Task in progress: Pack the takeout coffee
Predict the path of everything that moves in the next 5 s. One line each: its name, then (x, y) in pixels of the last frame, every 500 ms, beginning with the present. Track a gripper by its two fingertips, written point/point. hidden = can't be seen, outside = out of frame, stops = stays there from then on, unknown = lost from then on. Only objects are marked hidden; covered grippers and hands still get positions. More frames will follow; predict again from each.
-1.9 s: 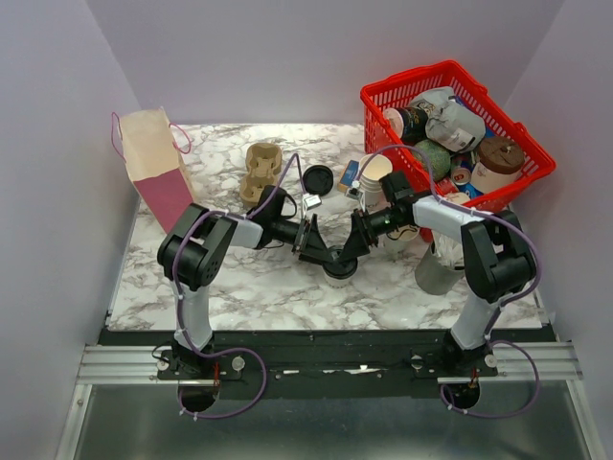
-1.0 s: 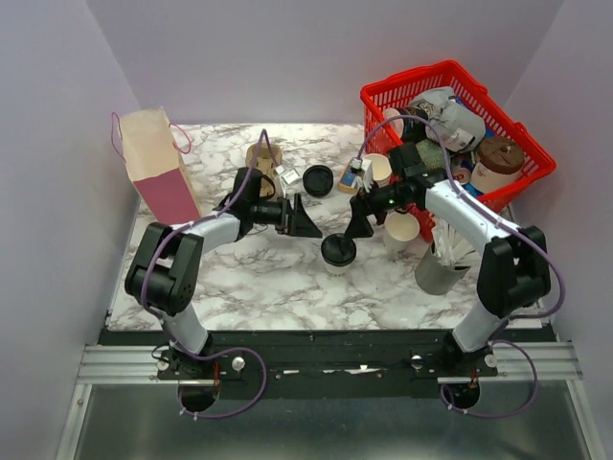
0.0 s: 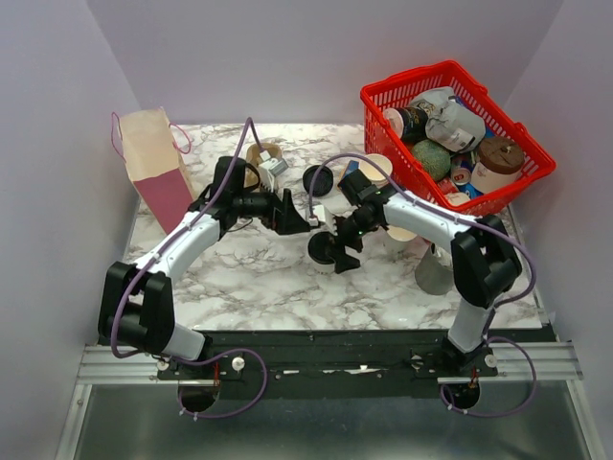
robot's left gripper: (295, 216)/(310, 226) (273, 223)/(293, 229) (283, 238)/(299, 240) (298, 247)/(307, 247) (299, 253)/(308, 250) (300, 257)/(308, 253) (301, 260)/(307, 253) (301, 261)/(305, 252) (301, 248)/(307, 242) (303, 232)/(310, 226) (309, 233)/(315, 228)
robot's right gripper: (336, 271)/(334, 246) (326, 267)/(327, 242) (328, 227)/(333, 206) (322, 236)/(323, 226) (322, 244)/(322, 240) (321, 241)/(322, 240) (318, 241)/(320, 242) (317, 241)/(319, 243) (317, 241)/(320, 242) (321, 244)/(323, 244) (325, 246)/(326, 244)

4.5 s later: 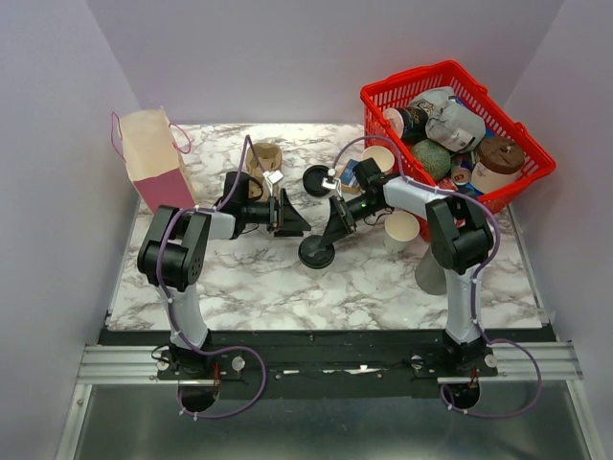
white coffee cup with black lid: (316, 257) (316, 257) (315, 257) (315, 258) (315, 258) (313, 259) (312, 259) (311, 258) (309, 257) (304, 254) (299, 247)
robot's left gripper: (303, 232)/(310, 226) (309, 233)/(315, 228) (309, 237)/(315, 232) (310, 237)/(315, 232) (311, 240)/(316, 236) (309, 246)/(315, 241) (311, 249)/(315, 241) (311, 251)/(315, 241) (311, 248)/(314, 240) (311, 232)/(315, 226) (286, 228)/(297, 227)
robot's right gripper: (321, 244)/(323, 244) (325, 246)/(326, 244) (326, 251)/(326, 249) (322, 255)/(325, 250) (323, 255)/(327, 250) (321, 261)/(324, 255) (320, 262)/(324, 256) (318, 260)/(323, 256) (317, 261)/(322, 257) (312, 253)/(315, 245) (312, 240)/(315, 234)

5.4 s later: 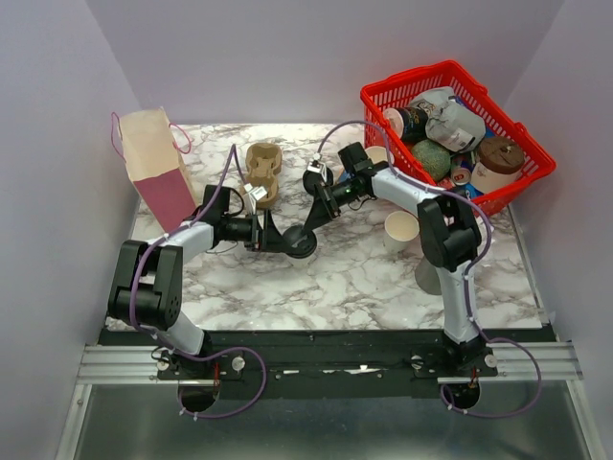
white coffee cup with black lid: (300, 247) (299, 247) (300, 246) (301, 242) (302, 237) (302, 236) (312, 225) (324, 211) (331, 203) stops
robot's left gripper: (281, 249)/(292, 248) (285, 254)/(293, 250) (287, 259)/(291, 250) (288, 255)/(292, 246) (282, 223)/(293, 221) (269, 201)/(285, 209) (275, 239)/(288, 257) (296, 216)/(310, 231) (305, 211)/(320, 221) (268, 164)/(289, 176) (246, 160)/(265, 166)
robot's right gripper: (304, 230)/(307, 227) (301, 231)/(305, 234) (301, 231)/(305, 239) (301, 228)/(305, 235) (301, 224)/(308, 228) (303, 206)/(310, 201) (323, 174)/(334, 153) (339, 181)/(355, 158) (349, 181)/(367, 158) (351, 181)/(368, 157) (353, 181)/(372, 157)

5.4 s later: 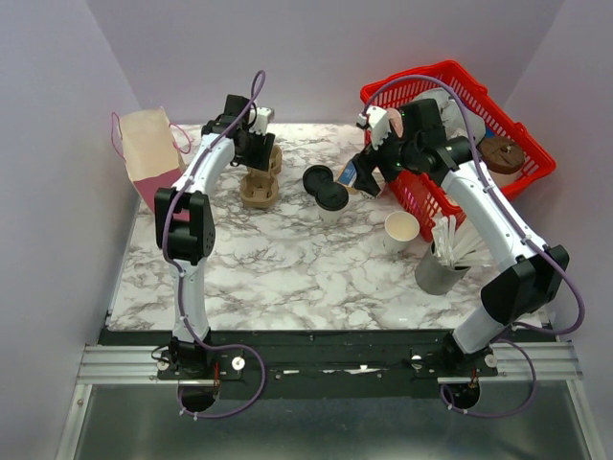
brown pulp cup carrier: (262, 174) (262, 174) (262, 174) (262, 174) (262, 171) (259, 159) (247, 172) (200, 238) (182, 282) (180, 292) (180, 293)
robot's left gripper: (250, 164)/(267, 169) (255, 164)/(269, 168) (254, 167)/(268, 170) (255, 169)/(268, 172) (257, 169)/(267, 171) (256, 150)/(265, 154) (252, 150)/(260, 155) (196, 232)/(204, 236) (177, 280)/(186, 285) (168, 189)/(193, 211) (141, 123)/(179, 128)

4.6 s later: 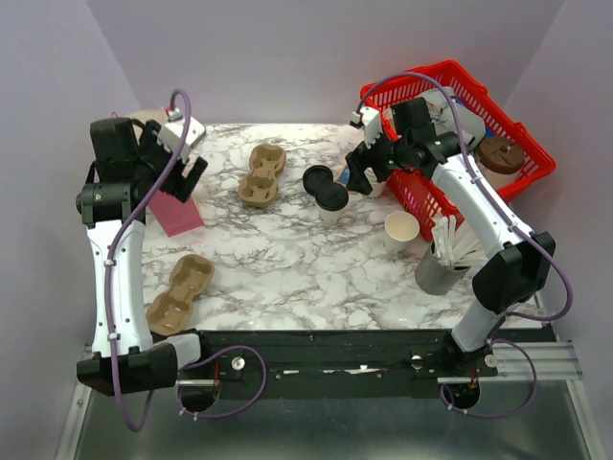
tan and pink paper bag: (160, 170) (160, 170) (160, 170) (159, 171) (183, 162) (222, 171) (245, 195) (259, 214) (262, 221) stops
robot's left gripper: (167, 154)/(196, 176) (141, 129)/(178, 131) (148, 145)/(179, 145) (172, 149)/(172, 149) (197, 146)/(197, 146) (229, 161)/(229, 161) (235, 200)/(235, 200) (251, 219)/(251, 219) (250, 206)/(255, 228) (224, 147)/(248, 182) (190, 127)/(229, 151)
robot's right gripper: (348, 186)/(366, 165) (347, 185)/(365, 164) (348, 188)/(366, 167) (348, 188)/(366, 167) (346, 181)/(364, 158) (344, 173)/(361, 149) (339, 156)/(355, 130) (320, 161)/(330, 134) (299, 177)/(306, 151) (284, 169)/(289, 141) (276, 180)/(278, 157)

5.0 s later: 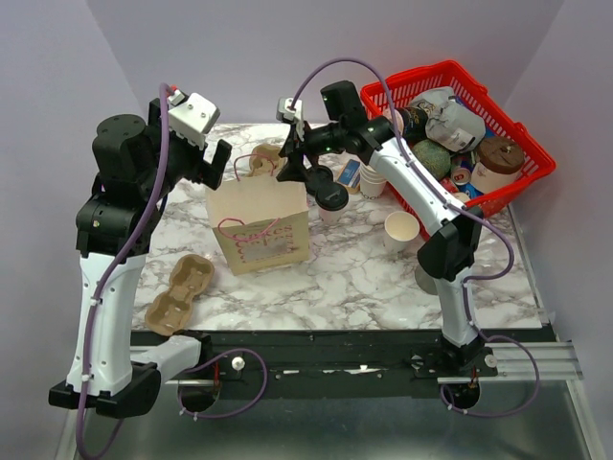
tan and pink paper bag: (260, 222) (260, 223) (262, 225) (268, 224) (272, 217) (271, 212) (270, 213) (271, 215) (271, 218) stops
robot's left gripper: (190, 127)/(229, 151) (193, 132)/(230, 155) (167, 152)/(206, 171) (163, 207)/(198, 229) (178, 264)/(201, 282) (188, 264)/(209, 284) (162, 241)/(190, 260) (174, 277)/(193, 286) (175, 287)/(190, 296) stops
robot's right gripper: (276, 180)/(278, 157) (274, 183)/(274, 168) (272, 191)/(271, 185) (277, 188)/(277, 188) (287, 183)/(287, 183) (290, 181)/(290, 181) (291, 180)/(291, 180) (290, 183)/(290, 183) stops

